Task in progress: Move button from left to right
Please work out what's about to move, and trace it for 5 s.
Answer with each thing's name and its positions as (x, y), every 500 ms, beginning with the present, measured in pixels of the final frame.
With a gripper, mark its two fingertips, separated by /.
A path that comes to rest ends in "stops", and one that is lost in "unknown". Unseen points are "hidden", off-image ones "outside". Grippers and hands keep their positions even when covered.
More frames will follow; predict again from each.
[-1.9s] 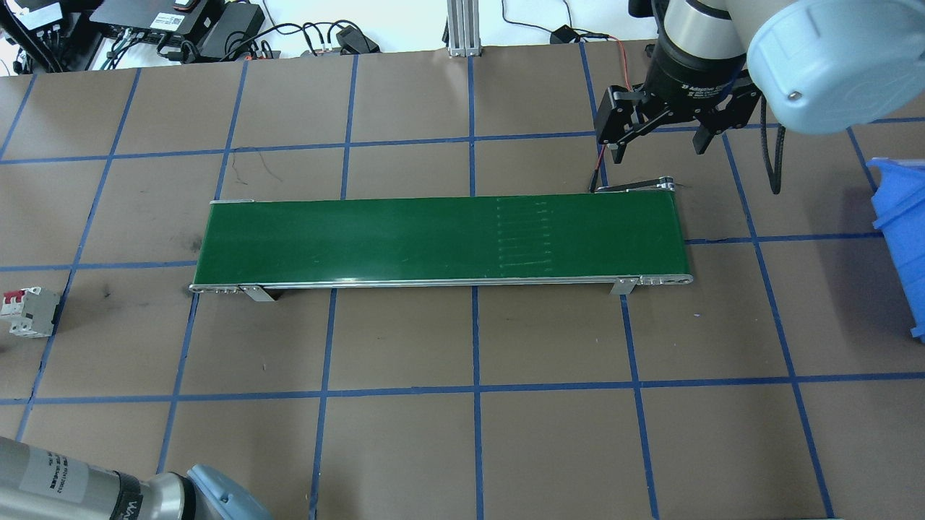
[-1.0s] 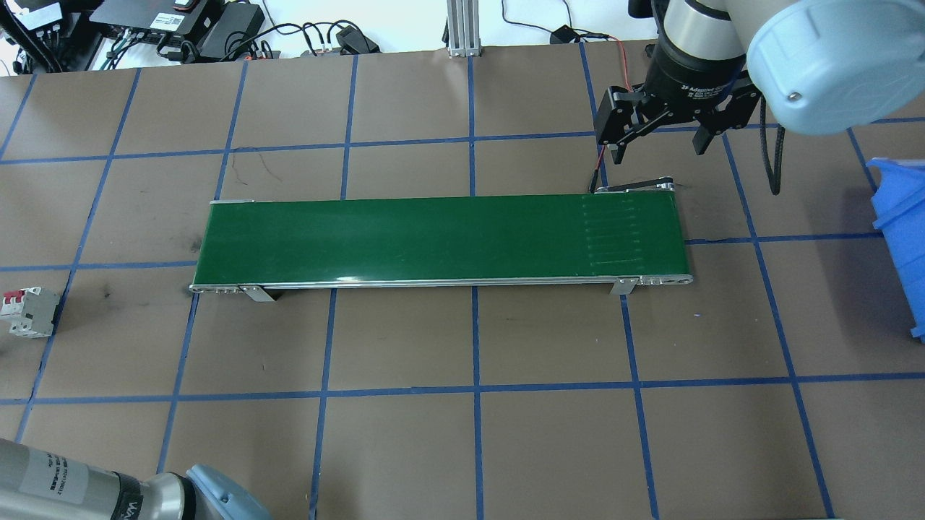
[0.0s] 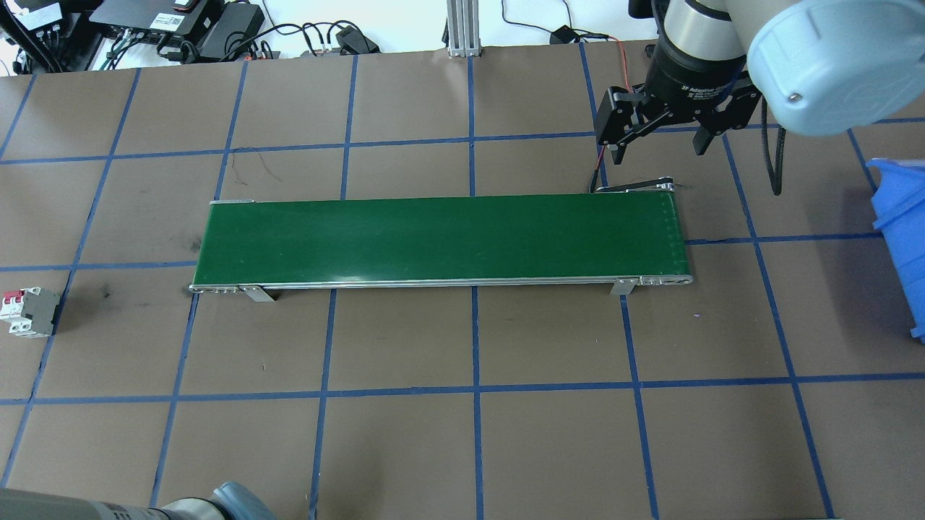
green push button switch: hidden (23, 208) (133, 195) (198, 215) (226, 210) (239, 223) (240, 227) (241, 230) (266, 231) (287, 230) (347, 230)
left gripper: outside (4, 206)/(30, 200) (118, 195)/(143, 189) (185, 217)/(207, 208) (215, 217)/(232, 200) (231, 232)/(243, 213) (233, 235)/(244, 215) (220, 245)/(233, 213) (209, 255)/(233, 204) (208, 256)/(233, 204) (195, 238)/(244, 196)
right gripper: (617, 165)/(699, 155) (617, 163)/(699, 153) (617, 163)/(699, 153) (617, 167)/(699, 158) (616, 171)/(698, 163) (617, 172)/(699, 163) (617, 172)/(698, 163) (615, 171)/(696, 162) (614, 170)/(695, 162) (613, 170)/(694, 160) (581, 169)/(649, 162)

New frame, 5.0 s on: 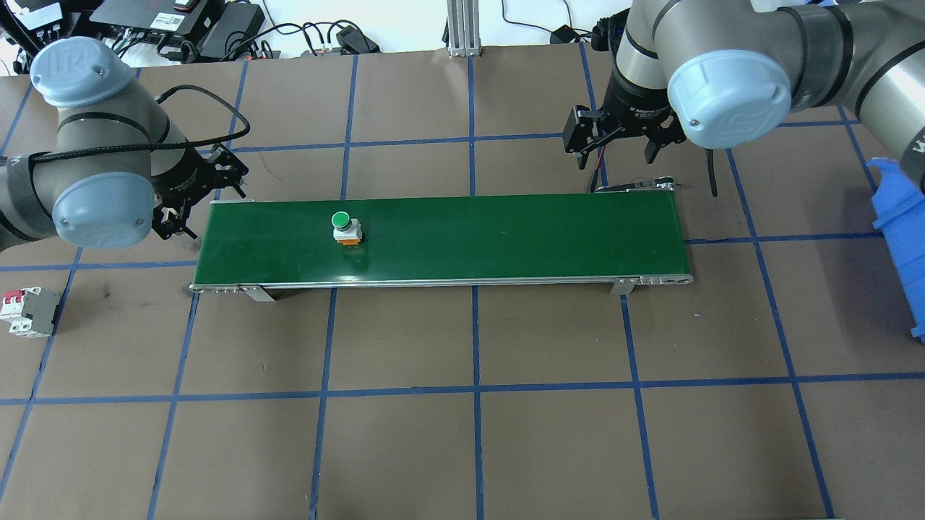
green push button switch: (347, 230) (385, 228) (429, 226) (470, 225) (513, 224) (556, 224) (603, 214) (705, 180) (887, 159) hidden hidden
left gripper: (195, 238)/(244, 196) (189, 187)/(259, 168) (222, 135)/(305, 131) (289, 130)/(373, 129) (301, 129)/(384, 129) stops
right gripper: (581, 169)/(649, 162) (576, 189)/(641, 188) (564, 200)/(628, 208) (541, 198)/(603, 213) (520, 202)/(577, 216) (530, 217)/(586, 222) (584, 210)/(621, 210) (687, 183)/(716, 176) (865, 172)/(897, 159) outside outside

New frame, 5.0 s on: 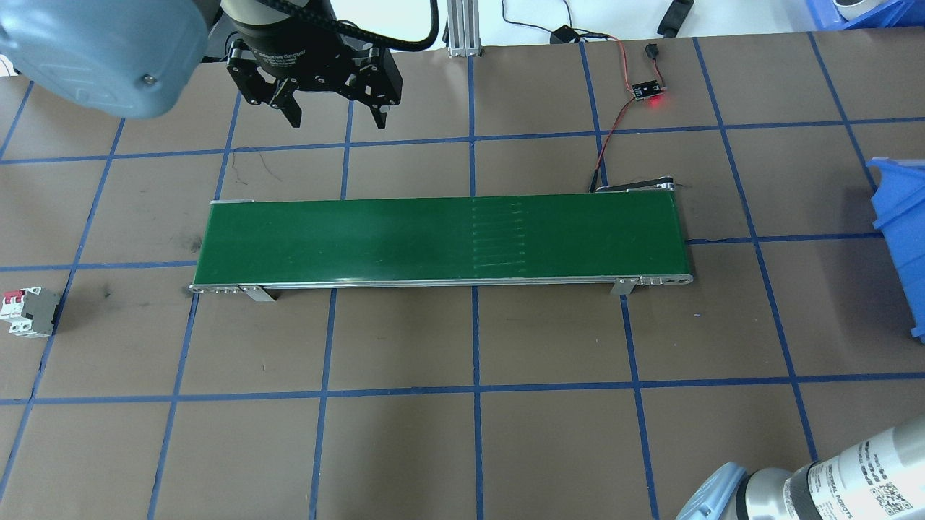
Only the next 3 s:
left gripper: (298, 127)/(383, 127) (294, 118)/(381, 118) (267, 106)/(354, 105) (209, 99)/(296, 90) (184, 110)/(277, 99) (177, 155)/(273, 144) (172, 169)/(269, 160)
right gripper: outside outside outside outside (861, 172)/(906, 156) (659, 176)/(742, 158) (637, 181)/(720, 165)

